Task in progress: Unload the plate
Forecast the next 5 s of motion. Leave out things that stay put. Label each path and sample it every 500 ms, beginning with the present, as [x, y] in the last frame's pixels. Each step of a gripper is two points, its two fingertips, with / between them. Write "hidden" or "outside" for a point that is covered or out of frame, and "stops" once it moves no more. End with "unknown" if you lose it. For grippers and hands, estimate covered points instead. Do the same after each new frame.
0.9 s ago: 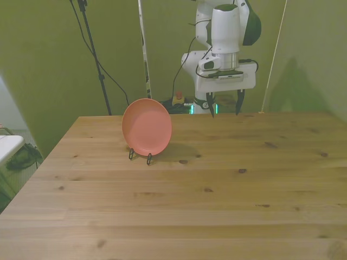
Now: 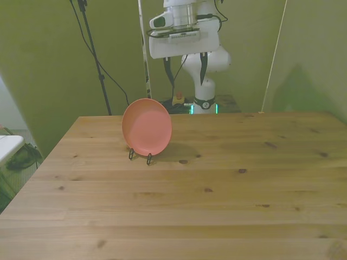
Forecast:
salmon pink plate: [147, 127] [147, 127] [147, 127] [147, 127] [147, 127] [146, 127] [145, 127] [144, 126] [142, 126] [132, 117] [142, 127]
black wire plate stand: [146, 141] [146, 141] [146, 141] [146, 141] [146, 141] [146, 141] [145, 141] [144, 140] [142, 140] [139, 141] [138, 142]
gripper: [175, 85]/[200, 83] [141, 82]/[166, 77] [133, 92]/[157, 85] [130, 104]/[149, 89] [145, 109]/[159, 91] [150, 109]/[163, 90] [153, 108]/[163, 93] [154, 106]/[159, 99] [150, 103]/[151, 103] [144, 95]/[144, 95] [150, 85]/[150, 85]

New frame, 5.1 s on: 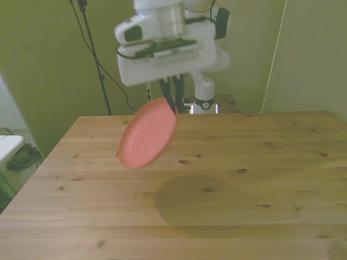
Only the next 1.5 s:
salmon pink plate: [148, 133] [148, 155] [148, 178] [147, 192]
gripper: [170, 103]/[170, 103] [203, 195]/[203, 195] [185, 192]/[185, 192] [180, 192]/[180, 192]

